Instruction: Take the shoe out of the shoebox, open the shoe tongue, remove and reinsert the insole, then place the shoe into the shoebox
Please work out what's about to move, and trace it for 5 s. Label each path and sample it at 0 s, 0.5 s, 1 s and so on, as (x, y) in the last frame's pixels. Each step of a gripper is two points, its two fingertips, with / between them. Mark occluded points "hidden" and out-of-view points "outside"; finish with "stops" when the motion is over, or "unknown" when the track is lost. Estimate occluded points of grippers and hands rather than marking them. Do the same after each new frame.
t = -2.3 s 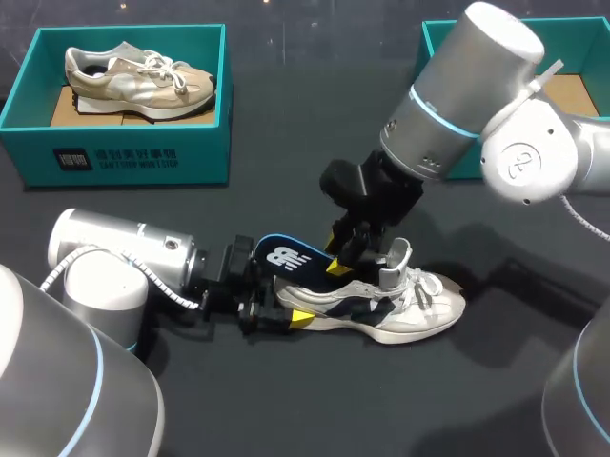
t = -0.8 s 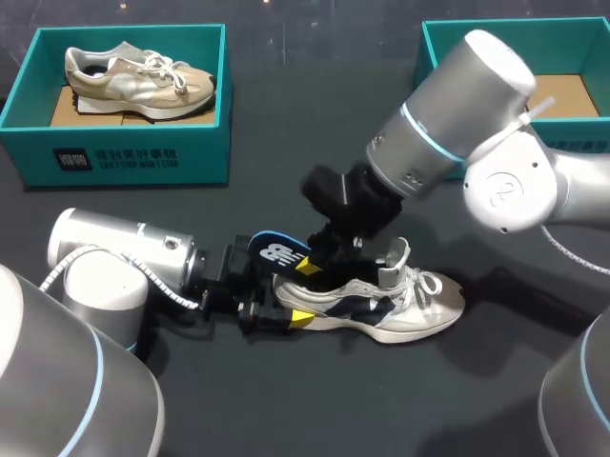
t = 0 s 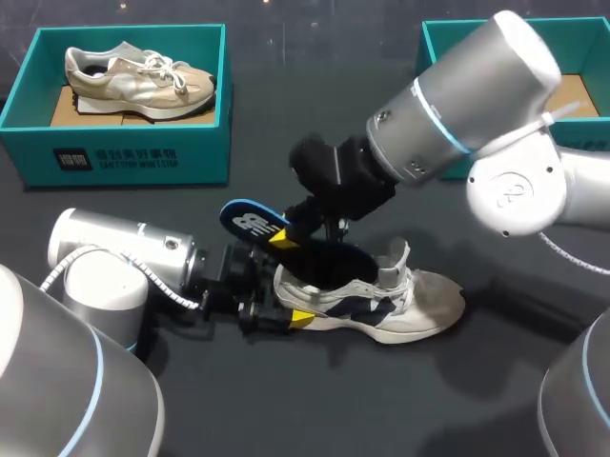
black and blue insole: (304, 248) (327, 232) (337, 218) (364, 227) (393, 240) (404, 261) (395, 279) (396, 284) (406, 275) stops
robot's right gripper: (273, 246)/(273, 243) (302, 229)/(301, 226) (315, 215)/(314, 213) (352, 217)/(351, 214) (375, 228)/(374, 226) (387, 240)/(387, 237) (386, 260)/(385, 258) (387, 264)/(386, 262) (396, 248)/(396, 246) stops

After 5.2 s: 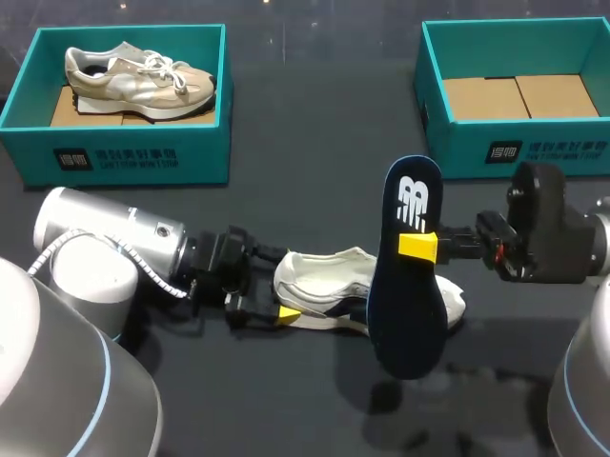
robot's left gripper: (303, 272)/(299, 314) (284, 267)/(274, 310) (281, 260)/(268, 304) (285, 252)/(275, 298) (288, 249)/(278, 294) (291, 250)/(280, 296) (309, 230)/(296, 277) (340, 223)/(329, 271) (356, 227)/(351, 272) (360, 250)/(357, 274) (354, 265)/(354, 267)

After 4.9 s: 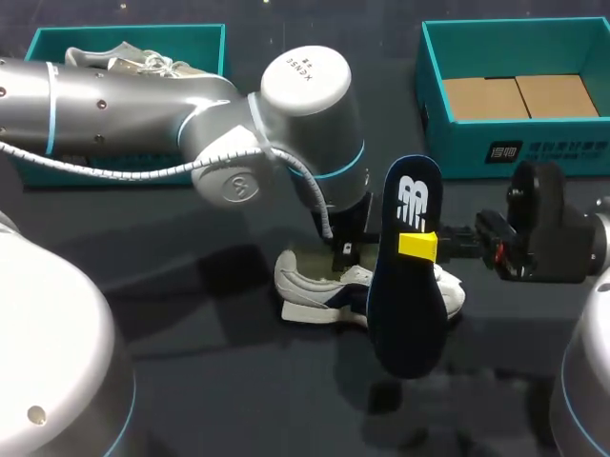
white sneaker with navy logo: (369, 291) (359, 289) (347, 288) (336, 286) (326, 283) (320, 286) (324, 295) (328, 302) (330, 308) stops
robot's left gripper: (355, 264)/(355, 267) (351, 258)/(350, 260) (346, 256)/(345, 257) (339, 248)/(337, 249) (338, 255)/(336, 255) (334, 268)/(332, 268) (338, 277)/(336, 277) (338, 286)/(336, 286) (345, 292)/(344, 292) (371, 287)/(341, 289) (399, 226)/(348, 244)

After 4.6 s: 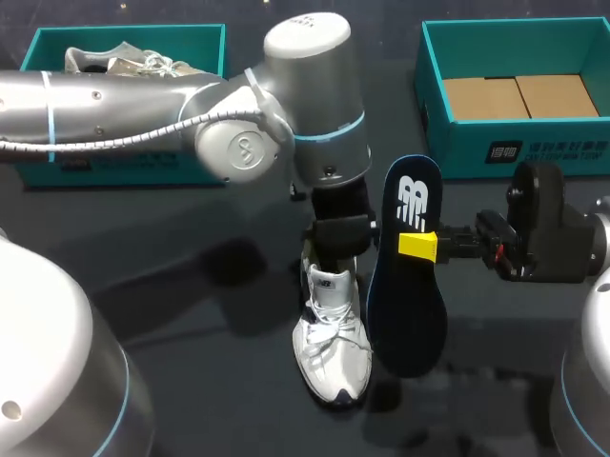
black and blue insole: (409, 271) (409, 271) (409, 271) (409, 271) (446, 236) (461, 204) (460, 178) (451, 160) (438, 145) (416, 142) (407, 142)
robot's left gripper: (379, 279)/(342, 283) (396, 217)/(345, 237) (384, 196)/(339, 223) (380, 149)/(348, 187) (359, 121)/(339, 166) (354, 116)/(336, 160) (339, 112)/(327, 153) (340, 116)/(327, 156) (341, 114)/(330, 154) (348, 120)/(338, 163) (353, 119)/(344, 163)
robot's right gripper: (397, 244)/(397, 242) (397, 244)/(397, 242) (397, 244)/(397, 242) (397, 244)/(397, 242) (459, 186)/(458, 185) (454, 180)/(453, 180) (458, 122)/(456, 123) (450, 114)/(449, 115) (426, 102)/(424, 104) (395, 104)/(395, 106) (387, 103)/(387, 105)

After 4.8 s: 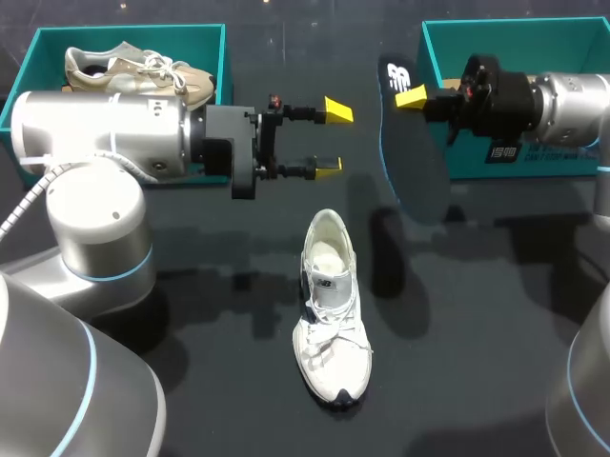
black and blue insole: (411, 142) (401, 142) (390, 142) (380, 142) (378, 145) (378, 145) (368, 147) (341, 156) (314, 164) (302, 162) (301, 153)
robot's left gripper: (350, 120)/(341, 163) (359, 121)/(351, 162) (368, 128)/(364, 152) (375, 131)/(372, 147) (376, 135)/(374, 145) (379, 141)/(378, 144) (377, 141)/(376, 144) (343, 148)/(342, 151) (315, 160)/(314, 163) (301, 158)/(300, 161) (302, 156)/(302, 160)
robot's right gripper: (394, 102)/(394, 105) (376, 104)/(376, 107) (370, 105)/(369, 107) (362, 106)/(362, 108) (359, 110)/(358, 112) (358, 110)/(358, 113) (359, 106)/(358, 119) (382, 103)/(375, 146) (395, 112)/(388, 156) stops

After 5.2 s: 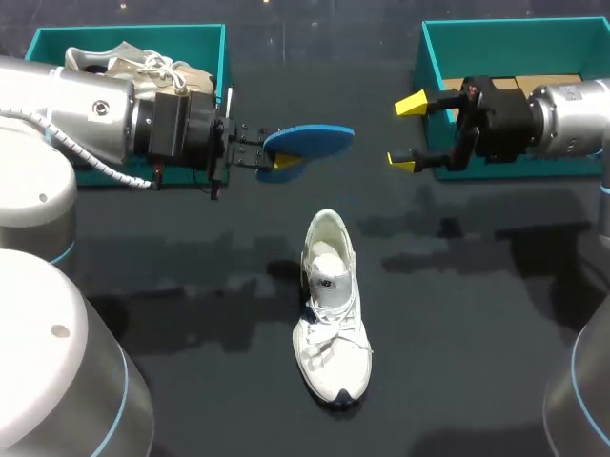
black and blue insole: (301, 149) (296, 132) (294, 126) (302, 130) (312, 144) (320, 155) (324, 157) stops
robot's left gripper: (301, 154)/(300, 158) (292, 140)/(292, 143) (295, 128)/(295, 130) (303, 124)/(304, 123) (313, 125)/(314, 123) (322, 141)/(323, 139) (324, 143)/(324, 140) stops
robot's right gripper: (395, 112)/(388, 156) (395, 112)/(388, 156) (395, 112)/(388, 156) (395, 112)/(388, 156) (395, 112)/(388, 156) (395, 112)/(388, 156) (395, 115)/(389, 157) (389, 97)/(396, 144) (364, 70)/(394, 123) (334, 58)/(383, 104) (308, 64)/(370, 96)

